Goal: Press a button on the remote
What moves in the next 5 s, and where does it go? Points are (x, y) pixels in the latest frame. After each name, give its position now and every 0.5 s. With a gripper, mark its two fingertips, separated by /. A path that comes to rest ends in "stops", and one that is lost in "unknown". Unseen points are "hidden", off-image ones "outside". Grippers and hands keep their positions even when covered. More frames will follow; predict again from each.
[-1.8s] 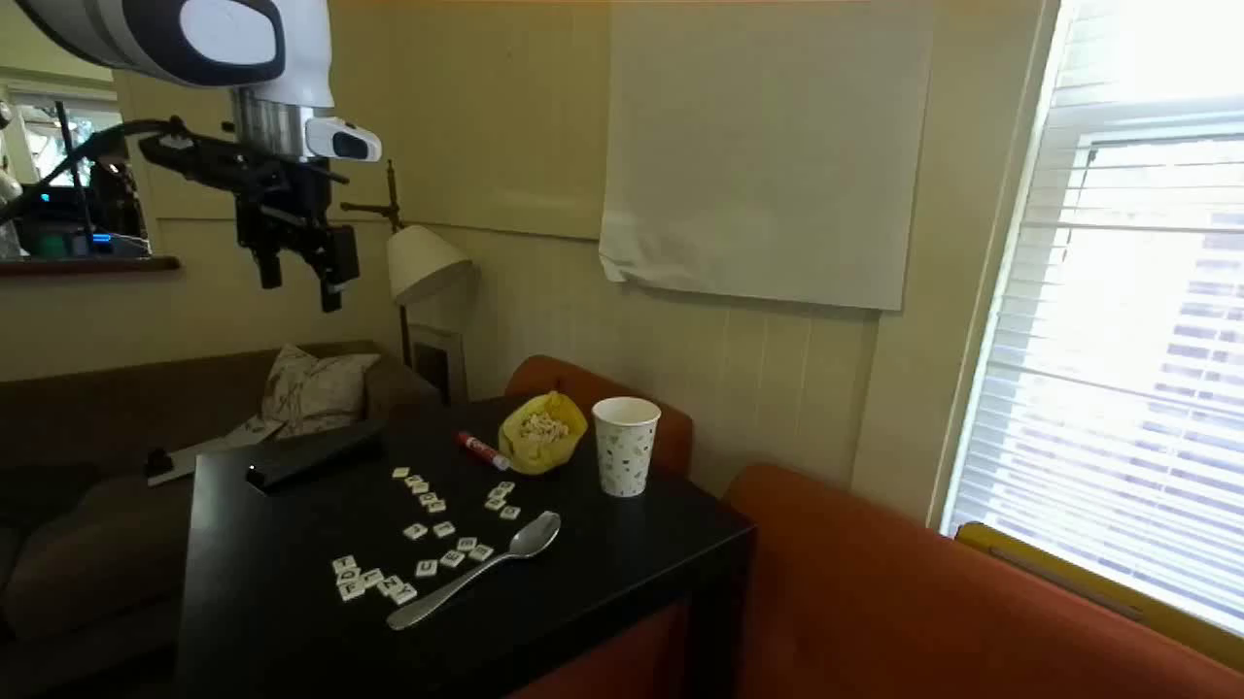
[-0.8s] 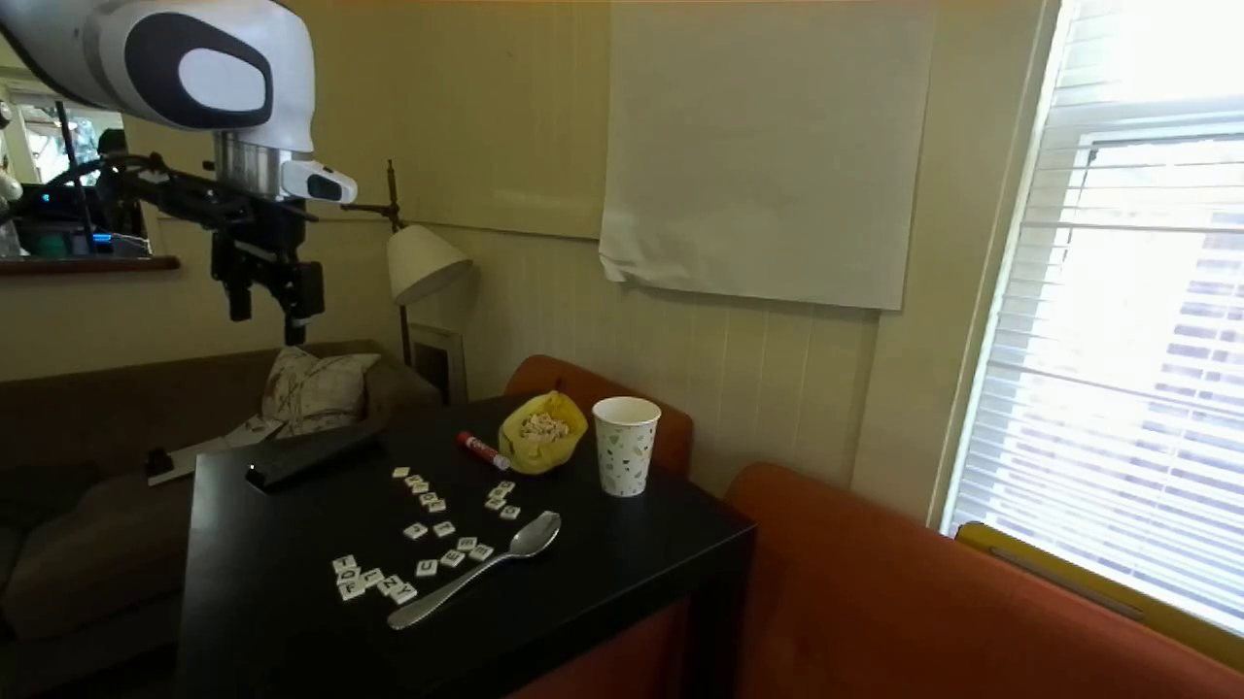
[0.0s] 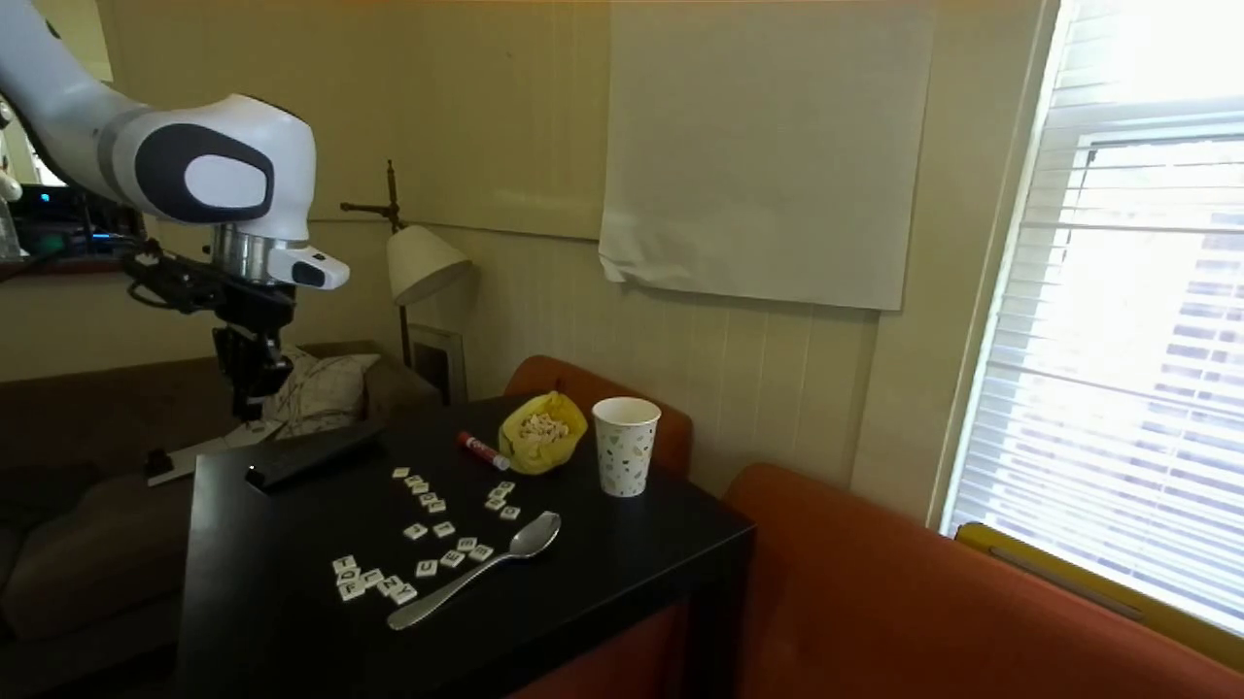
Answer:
gripper: (251, 420)/(244, 415) (239, 431)/(238, 431) (235, 437)/(234, 437) (228, 457)/(227, 457) (239, 464)/(239, 463) (246, 465)/(245, 465) stops

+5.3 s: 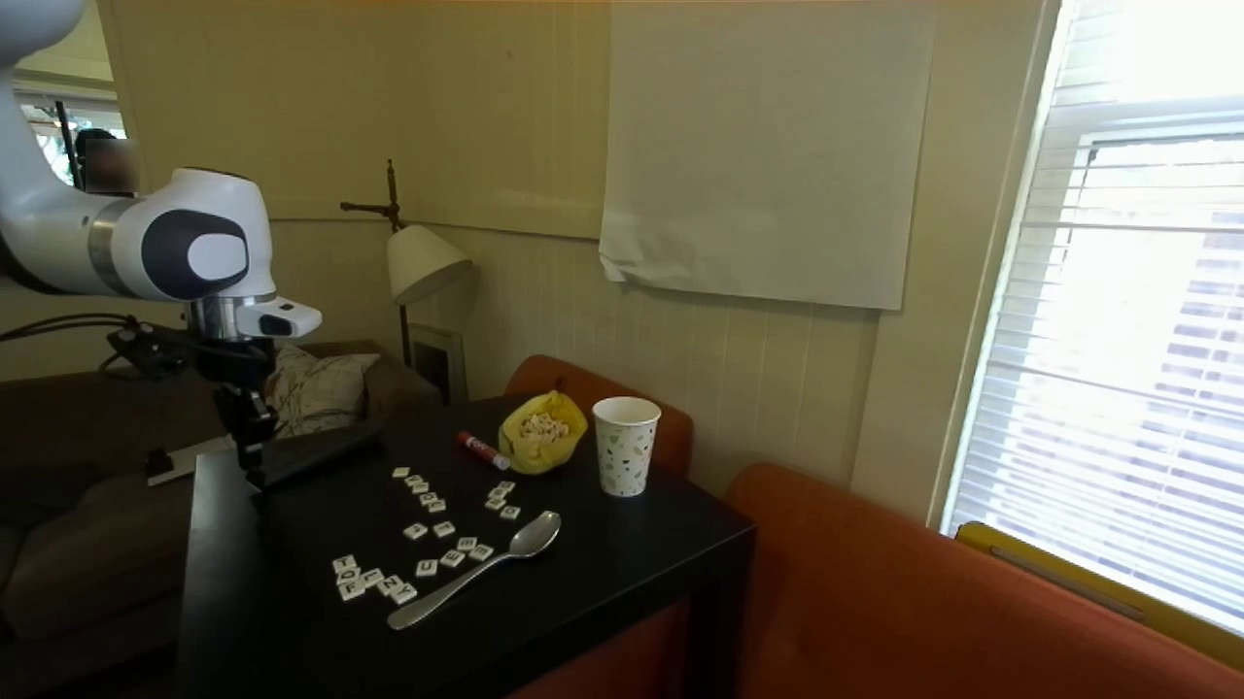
gripper: (251, 466)/(251, 466) (250, 466)/(250, 466) (248, 468)/(248, 468) (249, 470)/(249, 470) (249, 472)/(248, 471) (250, 471)/(249, 470) (254, 437)/(253, 437) (238, 411)/(235, 406) (211, 374)/(209, 356) (189, 336)/(201, 310) (184, 328)/(199, 301)

